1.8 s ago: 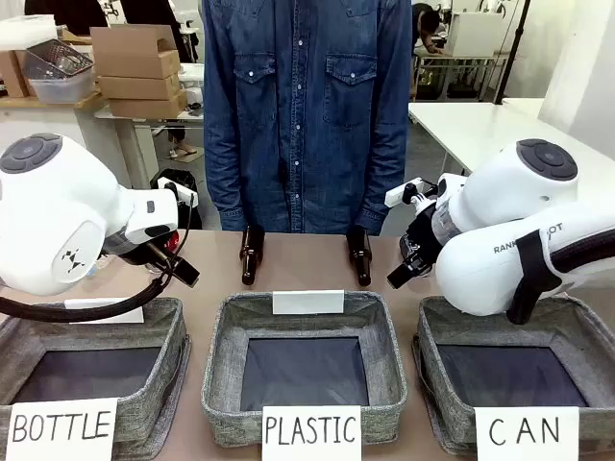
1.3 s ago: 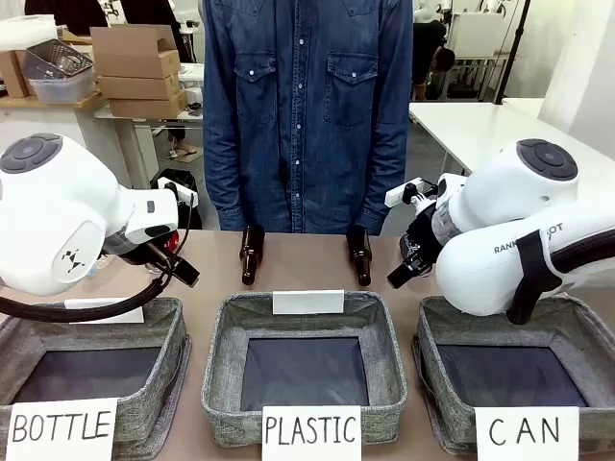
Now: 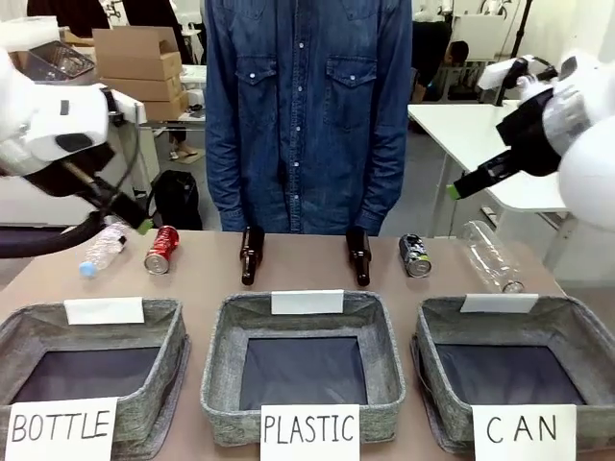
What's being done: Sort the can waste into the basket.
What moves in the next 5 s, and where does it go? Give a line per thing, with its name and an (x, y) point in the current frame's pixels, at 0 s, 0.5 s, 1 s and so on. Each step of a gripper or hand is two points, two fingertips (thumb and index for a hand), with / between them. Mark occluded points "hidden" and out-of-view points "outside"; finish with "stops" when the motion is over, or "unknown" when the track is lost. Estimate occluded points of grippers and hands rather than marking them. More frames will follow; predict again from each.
brown glass bottle: (252, 253) (252, 253) (252, 253) (252, 253) (252, 253) (252, 253) (270, 190) (281, 102) (217, 170) (138, 289) (100, 340)
hand on the left: outside outside outside outside (263, 213)/(260, 228) (264, 237)/(259, 247) (273, 176)/(272, 188) (267, 86)/(295, 94) (217, 155)/(230, 165) (167, 253)/(151, 272) (152, 267)/(141, 287)
robot's left gripper: (146, 232)/(109, 207) (152, 233)/(120, 220) (81, 193)/(84, 225) (76, 193)/(84, 236) (66, 187)/(75, 230) (137, 185)/(114, 216) (69, 166)/(56, 205) (45, 176)/(40, 219) (73, 167)/(63, 209) outside outside
robot's right gripper: (487, 176)/(447, 194) (466, 207)/(432, 214) (479, 207)/(484, 174) (477, 207)/(488, 167) (485, 205)/(495, 165) stops

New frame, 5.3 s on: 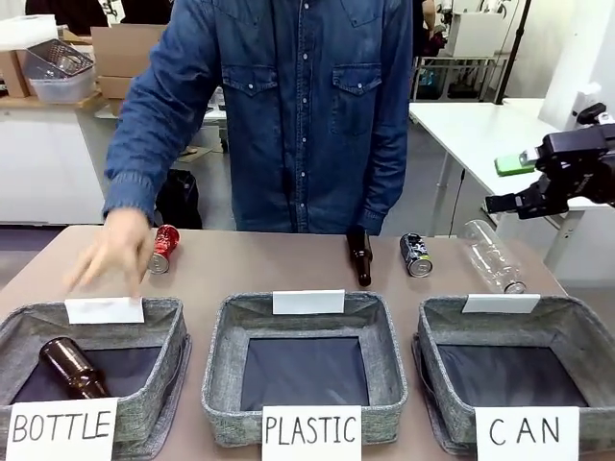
crushed red soda can: (162, 249) (162, 249) (162, 249) (162, 249) (162, 249) (164, 249) (163, 250) (161, 250) (133, 218) (78, 203) (59, 231)
large clear plastic bottle: (493, 256) (493, 256) (493, 256) (493, 256) (493, 256) (493, 256) (490, 255) (486, 251) (381, 167) (306, 107) (294, 215)
hand on the left: (143, 276)/(135, 296) (238, 234)/(232, 241) (246, 231)/(241, 238) outside outside outside outside outside outside outside outside
hand on the right: outside outside outside outside outside (358, 232)/(367, 240) (390, 233)/(409, 238) (442, 235)/(479, 233) (372, 149)/(394, 170) (333, 104)/(298, 142) (308, 185)/(310, 244)
robot's left gripper: outside outside (108, 175)/(88, 213) (173, 221)/(138, 239) (173, 256)/(134, 262) (173, 254)/(163, 255) (166, 257)/(165, 257) (172, 256)/(157, 258) (144, 217)/(128, 217) (78, 225)/(74, 221) (72, 245)/(75, 239)

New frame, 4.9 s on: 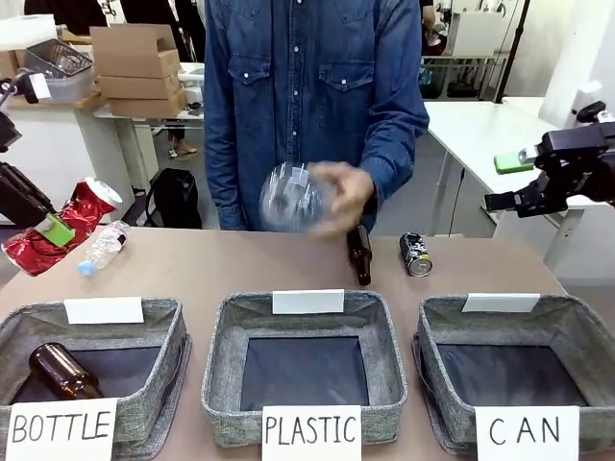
crushed red soda can: (62, 228) (43, 243) (23, 257) (42, 260) (248, 239) (447, 250) (485, 279) (512, 304) (510, 325) (541, 383) (539, 385)
large clear plastic bottle: (294, 198) (294, 284) (293, 370) stops
small plastic bottle with blue cap: (105, 249) (105, 249) (105, 249) (105, 249) (105, 249) (105, 249) (105, 249) (105, 249) (105, 250) (137, 243) (286, 182)
hand on the left: outside outside outside outside outside outside outside (225, 230)/(211, 235) (127, 246)/(93, 248) (150, 239)/(127, 244) (274, 183)/(288, 199)
hand on the right: (309, 170)/(312, 231) (301, 245)/(301, 293) (293, 320)/(289, 354) (330, 184)/(326, 204) (353, 236)/(359, 246) outside outside outside outside outside outside
robot's left gripper: (69, 242)/(71, 236) (155, 275)/(166, 266) (4, 281)/(21, 271) (15, 291)/(29, 279) (265, 242)/(265, 234) (477, 276)/(464, 269) (543, 313)/(526, 302) (517, 319)/(503, 305) (513, 320)/(492, 294) (516, 324)/(486, 285) (454, 324)/(426, 293)
robot's right gripper: (484, 204)/(494, 165) (484, 204)/(494, 165) (484, 205)/(494, 165) (484, 204)/(494, 165) (555, 177)/(567, 137) outside outside outside outside outside outside

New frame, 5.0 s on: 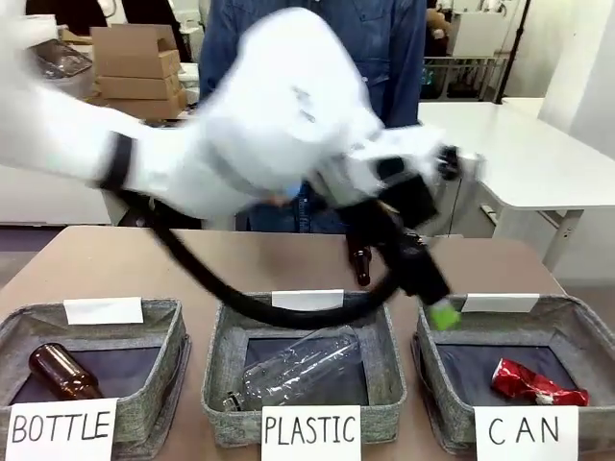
small plastic bottle with blue cap: (286, 182) (296, 67) (287, 104) (259, 296) (265, 324) (271, 352) stops
hand on the left: (274, 183)/(288, 199) (279, 76)/(317, 72) (269, 109)/(284, 115) (269, 262)/(256, 287) (277, 230)/(269, 248) (284, 199)/(283, 208) outside outside outside outside outside
hand on the right: outside outside outside outside outside outside outside outside (348, 231)/(359, 239) (342, 223)/(347, 231) (345, 254)/(361, 263)
robot's left gripper: (454, 324)/(426, 293) (202, 243)/(199, 244) (0, 157)/(13, 210) (18, 161)/(26, 212) stops
robot's right gripper: outside (598, 140)/(597, 97) (506, 131)/(503, 82) (509, 126)/(506, 75) (509, 126)/(506, 76) (509, 126)/(506, 76) (478, 191)/(448, 173) (485, 200)/(451, 192) (499, 178)/(459, 170) (469, 202)/(434, 193) (599, 230)/(582, 210)

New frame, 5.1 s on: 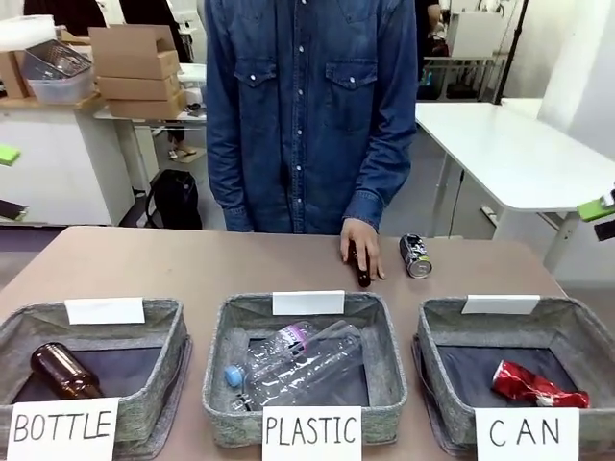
brown glass bottle: (360, 254) (320, 166) (298, 56) (296, 60) (238, 53) (113, 340) (119, 359) (115, 360) stops
black Pepsi can: (415, 255) (415, 255) (415, 255) (415, 255) (415, 255) (415, 255) (415, 255) (415, 255) (415, 256) (416, 256) (430, 251)
hand on the left: outside outside (253, 232)/(246, 242) (279, 44)/(300, 88) (237, 68)/(256, 87) (135, 334)/(89, 350) (147, 348)/(103, 376) (208, 252)/(191, 255) outside outside outside
hand on the right: (345, 260)/(363, 269) (309, 149)/(302, 182) (305, 37)/(272, 48) (307, 38)/(271, 54) (312, 181)/(299, 201) (361, 232)/(367, 238) (357, 233)/(364, 240) (356, 237)/(363, 244) stops
robot's right gripper: (595, 233)/(579, 212) (502, 207)/(477, 193) (554, 210)/(532, 189) (539, 210)/(511, 190) (509, 207)/(476, 194) (451, 214)/(417, 208) (430, 246)/(397, 243) (429, 261)/(395, 258) (415, 261)/(406, 260) (419, 262)/(405, 261) (423, 252)/(409, 252)

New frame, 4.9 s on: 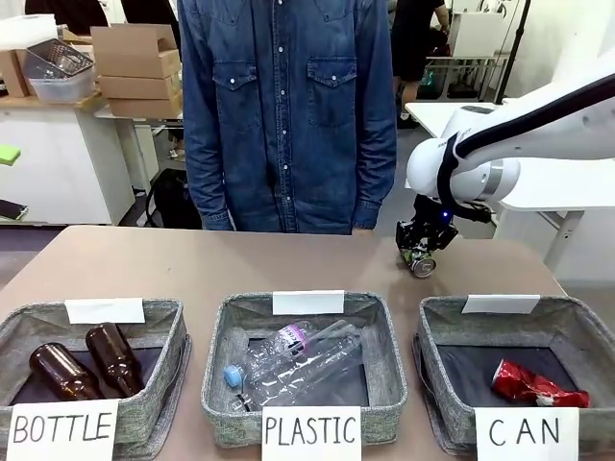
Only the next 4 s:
crushed red soda can: (539, 385) (539, 385) (539, 385) (540, 388) (541, 398) stops
black Pepsi can: (417, 255) (480, 231) (534, 270) (534, 302) (500, 345) (497, 359) stops
robot's right gripper: (420, 259)/(406, 258) (469, 222)/(460, 225) (531, 285)/(536, 297) (533, 285)/(547, 308) (532, 280)/(551, 309) (526, 271)/(545, 298) (550, 206)/(600, 182) (553, 198)/(609, 162) (558, 200)/(613, 167)

